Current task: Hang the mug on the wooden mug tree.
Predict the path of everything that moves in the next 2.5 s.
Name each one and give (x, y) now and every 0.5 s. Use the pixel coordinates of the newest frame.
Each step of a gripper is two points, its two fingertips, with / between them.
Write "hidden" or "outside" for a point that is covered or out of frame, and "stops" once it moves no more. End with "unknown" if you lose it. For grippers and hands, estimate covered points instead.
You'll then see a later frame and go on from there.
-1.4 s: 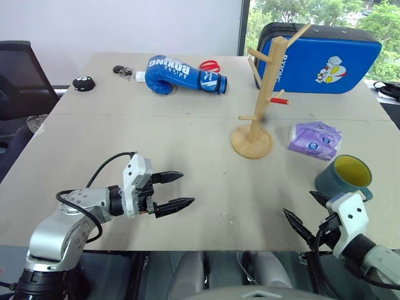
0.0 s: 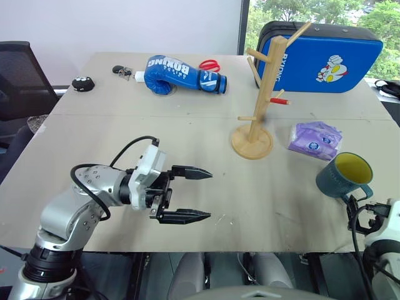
teal mug with yellow interior: (344, 177) (347, 181) (328, 157) (290, 119) (267, 126) (284, 124)
left gripper: (212, 176)/(211, 215) (211, 171)/(212, 209) (203, 156)/(205, 191) (191, 151)/(196, 184) (191, 143)/(201, 174) (177, 160)/(190, 182)
right gripper: (350, 196)/(376, 204) (362, 192)/(376, 192) (348, 161)/(356, 153) (305, 117)/(311, 108) (282, 124)/(294, 110) (329, 173)/(343, 161)

